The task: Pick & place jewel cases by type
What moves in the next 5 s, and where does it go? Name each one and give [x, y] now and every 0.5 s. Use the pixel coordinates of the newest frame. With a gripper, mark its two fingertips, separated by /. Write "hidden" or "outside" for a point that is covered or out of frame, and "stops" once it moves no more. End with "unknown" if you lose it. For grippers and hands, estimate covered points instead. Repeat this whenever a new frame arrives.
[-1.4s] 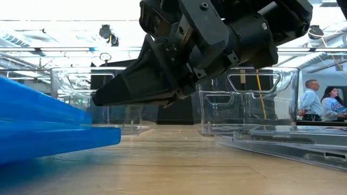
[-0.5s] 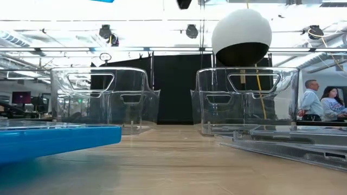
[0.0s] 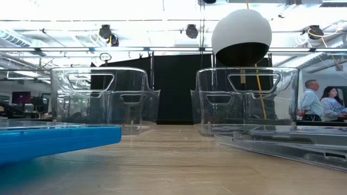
blue disc case: hidden hidden hidden hidden [206, 3] [195, 5] [162, 18] [132, 31] [131, 27] [118, 20] [121, 63]
right gripper: outside outside outside outside outside outside outside [163, 1]/[166, 0] [165, 0]/[168, 0] outside [134, 42]/[137, 40]

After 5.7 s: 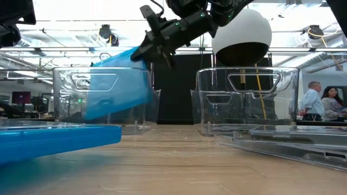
blue disc case: [118, 85] [121, 96] [120, 97] [118, 97] [116, 98] [114, 100] [113, 102] [111, 105] [111, 114] [110, 124] [110, 128]
left gripper: [31, 8]/[29, 10] [31, 8]/[29, 10] [34, 8]/[31, 10] [34, 8]/[31, 10] [34, 7]/[31, 9] [34, 7]/[31, 9] [34, 6]/[31, 9] [34, 6]/[31, 9] [36, 4]/[34, 6] [39, 1]/[37, 3] outside
right gripper: [131, 58]/[133, 57] [140, 72]/[141, 69] [138, 74]/[139, 70] [137, 73]/[139, 70] [138, 71]/[141, 72] [141, 68]/[147, 76] [144, 66]/[153, 80] [149, 68]/[160, 86] outside outside outside

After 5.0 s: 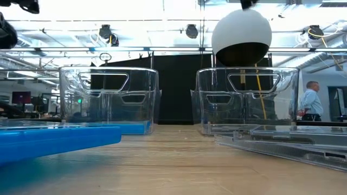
left gripper: outside [53, 0]/[51, 2] [63, 8]/[62, 12] [63, 19]/[62, 22] [67, 23]/[66, 26] [72, 25]/[70, 29] [76, 28]/[75, 31] outside outside outside outside
right gripper: outside [230, 33]/[232, 34] [234, 40]/[236, 41] [239, 38]/[241, 39] [244, 36]/[247, 37] [250, 34]/[252, 36] [255, 32]/[257, 34] outside outside outside outside

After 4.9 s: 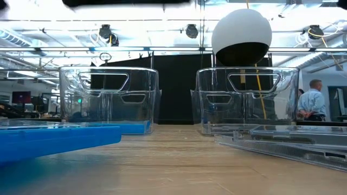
blue disc case: [53, 139] [53, 139] [53, 139] [45, 137] [40, 137] stops
clear jewel case: [296, 135] [296, 135] [296, 135] [296, 135] [296, 135] [296, 135] [296, 135] [296, 135] [294, 134] [293, 131] [290, 118]
left gripper: outside [237, 39]/[243, 27] [247, 34]/[257, 20] [274, 74]/[281, 56] [275, 105]/[282, 86] [271, 124]/[280, 106] [266, 135]/[275, 119] [264, 139]/[273, 125] [271, 136]/[279, 121] [272, 139]/[281, 125] [259, 123]/[266, 108]

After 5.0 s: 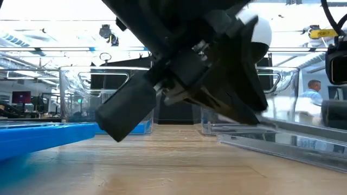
clear plastic bin: [246, 101] [246, 101] [246, 101] [246, 101] [246, 101] [246, 101] [241, 101] [229, 100] [217, 98] stops
clear jewel case: [290, 118] hidden hidden hidden [240, 47] [237, 62] [233, 87] [227, 101] [219, 109] [216, 117] [219, 120]
left gripper: [259, 123]/[266, 108] [197, 89]/[204, 79] [135, 56]/[142, 50] [88, 68]/[97, 64] [85, 74]/[94, 70] [84, 77]/[93, 73] [79, 81]/[88, 77] [71, 84]/[81, 80] [63, 85]/[74, 82] stops
right gripper: [323, 108]/[324, 122] outside outside outside [263, 34]/[266, 29] [252, 47]/[256, 42] [238, 72]/[242, 68] [229, 91]/[234, 88] [223, 101]/[232, 99] [222, 105]/[237, 105] [218, 91]/[235, 91]

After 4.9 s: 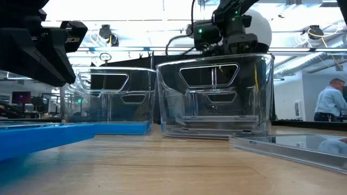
clear plastic bin: [215, 97] [215, 97] [215, 97] [215, 97] [218, 97] [218, 97] [223, 98] [231, 99] stops
clear jewel case: [219, 119] [217, 123] [217, 123] [217, 123] [219, 119] [219, 119] [222, 119] [227, 119] stops
left gripper: [63, 85]/[74, 82] [67, 84]/[78, 80] [82, 74]/[92, 70] [105, 21]/[109, 17] [169, 54]/[177, 47] [189, 73]/[196, 67] [203, 89]/[209, 83] [197, 85]/[203, 79] [182, 73]/[190, 65] outside outside
right gripper: [218, 96]/[236, 96] [218, 68]/[228, 68] [213, 64]/[218, 64] [218, 81]/[224, 81] [221, 101]/[227, 101] [218, 102]/[224, 102] [220, 103]/[226, 103] [225, 94]/[231, 93] [222, 77]/[228, 77] outside outside

